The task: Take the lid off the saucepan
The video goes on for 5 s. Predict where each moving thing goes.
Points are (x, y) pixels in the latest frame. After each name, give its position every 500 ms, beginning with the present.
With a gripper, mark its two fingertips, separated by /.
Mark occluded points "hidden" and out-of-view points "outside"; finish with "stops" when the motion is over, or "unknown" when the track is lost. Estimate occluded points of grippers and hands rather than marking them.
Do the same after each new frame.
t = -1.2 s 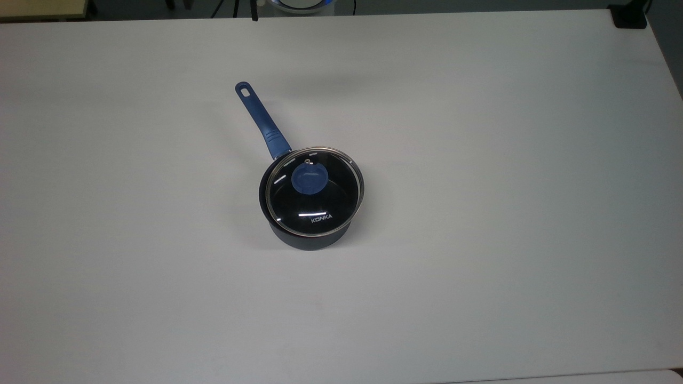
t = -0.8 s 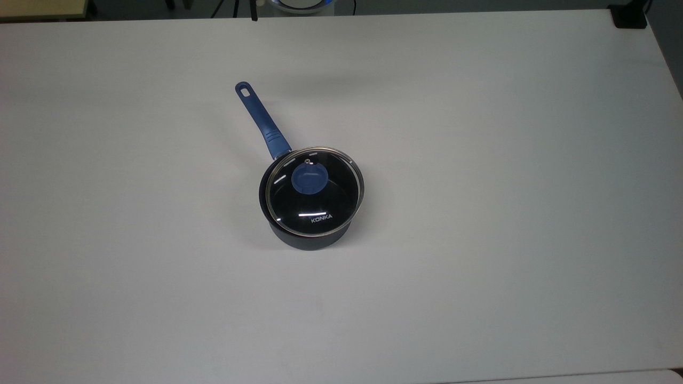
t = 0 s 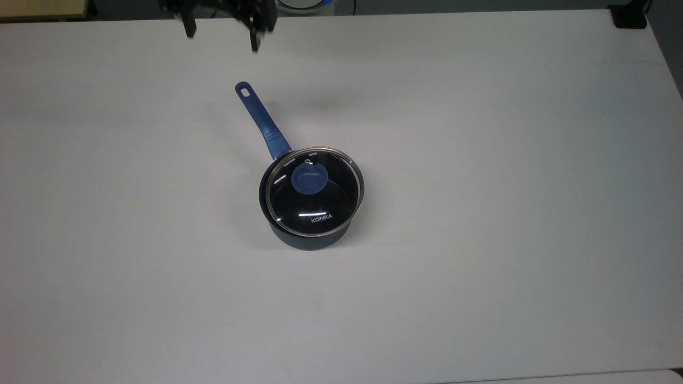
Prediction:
glass lid with blue knob: (315, 191) (315, 191) (315, 191) (317, 191) (319, 192) (318, 184) (304, 102) (315, 64) (315, 93) (307, 108) (308, 108)
gripper: (196, 37)/(254, 47) (252, 141)/(303, 154) (285, 175)/(333, 188) (299, 175)/(348, 187) (303, 180)/(342, 190) (302, 179)/(336, 187) (278, 78)/(315, 80) (301, 59)/(332, 56) (297, 95)/(327, 94) (295, 98)/(338, 97) (290, 52)/(341, 59)

